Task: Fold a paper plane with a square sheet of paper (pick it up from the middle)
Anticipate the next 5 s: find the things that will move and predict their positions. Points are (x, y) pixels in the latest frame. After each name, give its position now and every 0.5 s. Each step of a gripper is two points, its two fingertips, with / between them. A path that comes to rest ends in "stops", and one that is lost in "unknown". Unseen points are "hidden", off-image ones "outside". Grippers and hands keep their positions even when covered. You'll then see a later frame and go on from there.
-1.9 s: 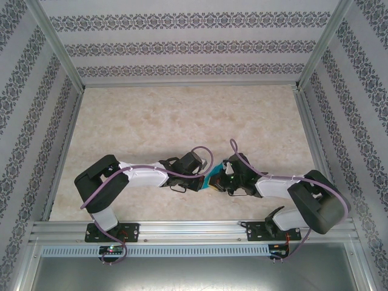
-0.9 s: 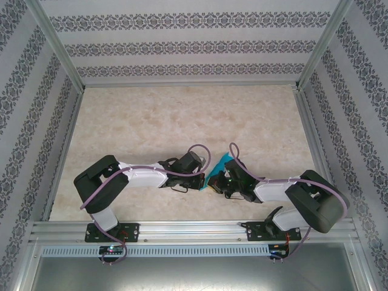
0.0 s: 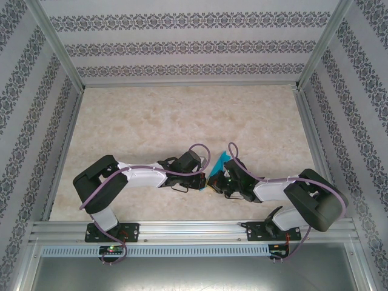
robot's right gripper: (207, 184)/(207, 184) (208, 183)/(208, 183) (215, 183)/(215, 183) (213, 182)/(213, 182) stops

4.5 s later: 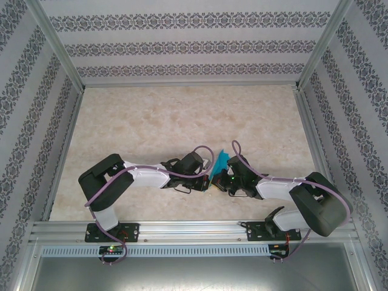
robot's left gripper: (208, 185)/(208, 186) (208, 186)/(208, 186) (208, 186)/(208, 186) (208, 186)/(208, 186) (207, 186)/(208, 186) (204, 185)/(206, 186) (203, 186)/(206, 187) (204, 188)/(205, 188) (200, 187)/(202, 188) (198, 188)/(199, 189) (196, 186)/(196, 186)
robot's right gripper: (212, 183)/(212, 183) (212, 183)/(212, 183) (215, 180)/(215, 180) (213, 173)/(214, 173) (212, 177)/(213, 177) (211, 176)/(212, 177) stops

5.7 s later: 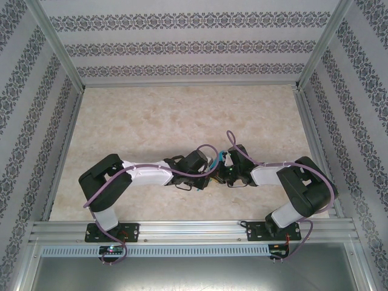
robot's left gripper: (206, 182)/(207, 182) (205, 185)/(205, 185) (201, 187)/(202, 187) (199, 189)/(199, 190) (193, 194)/(193, 194) (204, 183)/(204, 184) (204, 187)/(205, 187) stops
robot's right gripper: (209, 176)/(209, 177) (209, 176)/(209, 177) (209, 177)/(209, 177) (209, 177)/(209, 178) (209, 178)/(210, 178) (210, 178)/(210, 178) (210, 178)/(211, 178) (217, 170)/(218, 171) (206, 172)/(207, 172) (215, 164)/(215, 164) (221, 156)/(222, 157)

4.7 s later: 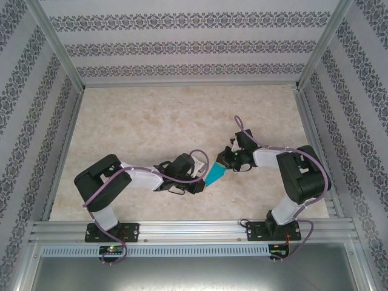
blue folded paper plane: (218, 169) (218, 169) (217, 169) (217, 170) (217, 170) (215, 172) (213, 173) (210, 172) (208, 171) stops
robot's left gripper: (203, 187)/(204, 188) (203, 188)/(203, 188) (203, 188)/(204, 188) (203, 188)/(204, 188) (202, 189)/(202, 189) (200, 187)/(204, 189) (203, 182)/(209, 186) (199, 182)/(202, 184) (198, 179)/(200, 180) (196, 180)/(196, 180) (197, 179)/(197, 179)
robot's right gripper: (217, 161)/(218, 162) (225, 152)/(226, 153) (209, 167)/(210, 168) (214, 162)/(215, 163) (223, 151)/(224, 152) (226, 144)/(231, 148) (228, 157)/(235, 161) (228, 160)/(235, 165) (219, 169)/(226, 174) (206, 173)/(213, 179) (201, 174)/(206, 179)

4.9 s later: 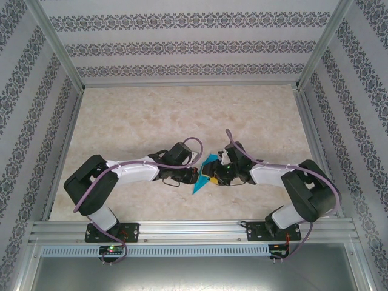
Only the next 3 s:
blue folded paper plane: (206, 171) (206, 169) (199, 162) (197, 161) (196, 164) (202, 162) (202, 162)
robot's left gripper: (197, 179)/(197, 179) (197, 178)/(197, 178) (192, 175)/(193, 175) (180, 170)/(186, 170) (163, 166)/(174, 166) (139, 148)/(159, 149) (108, 143)/(130, 141)
robot's right gripper: (202, 174)/(208, 179) (201, 176)/(204, 179) (201, 172)/(201, 172) (200, 169)/(200, 169) (195, 171)/(201, 170) (211, 152)/(222, 152) (245, 141)/(264, 142)

